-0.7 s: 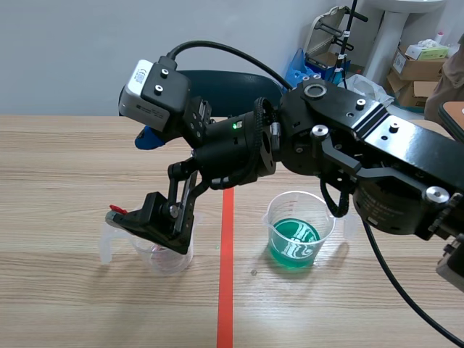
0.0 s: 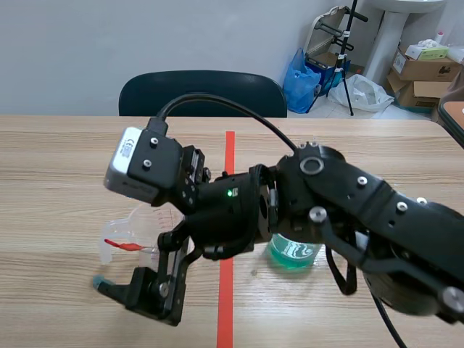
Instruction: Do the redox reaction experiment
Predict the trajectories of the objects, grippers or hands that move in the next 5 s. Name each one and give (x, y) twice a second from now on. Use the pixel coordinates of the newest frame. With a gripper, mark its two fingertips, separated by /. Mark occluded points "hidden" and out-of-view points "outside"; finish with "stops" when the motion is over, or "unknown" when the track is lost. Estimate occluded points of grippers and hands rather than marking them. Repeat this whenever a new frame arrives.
robot's right gripper: (100, 272)/(132, 191) (168, 156)/(237, 81) (282, 157)/(363, 87) (342, 152)/(428, 90) (346, 155)/(432, 93) (347, 158)/(431, 96) (347, 161)/(431, 101) stops

